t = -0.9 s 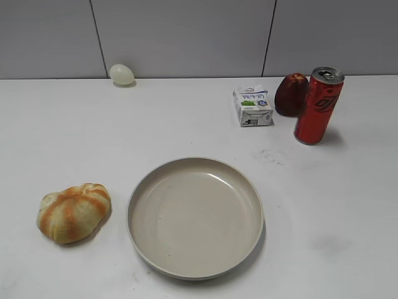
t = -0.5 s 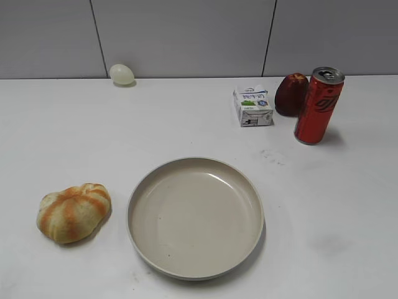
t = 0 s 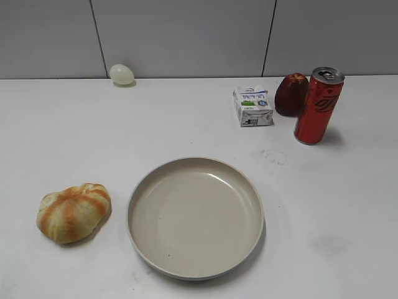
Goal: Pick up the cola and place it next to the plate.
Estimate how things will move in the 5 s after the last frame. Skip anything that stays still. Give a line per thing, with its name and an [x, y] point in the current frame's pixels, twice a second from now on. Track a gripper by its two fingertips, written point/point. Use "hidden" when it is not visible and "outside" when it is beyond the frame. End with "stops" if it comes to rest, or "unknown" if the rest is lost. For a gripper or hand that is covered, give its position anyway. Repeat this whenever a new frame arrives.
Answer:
red cola can: [319, 106] [319, 106] [317, 105] [290, 92] [263, 79] [209, 75] [203, 119] stops
black robot gripper: outside [384, 64]/[397, 63] [321, 50]/[360, 48] [286, 52]/[326, 46] [252, 54]/[292, 43] [192, 62]/[232, 48] [185, 110]/[220, 93] [186, 98]/[221, 86] [288, 45]/[329, 39] [346, 15]/[389, 13] outside

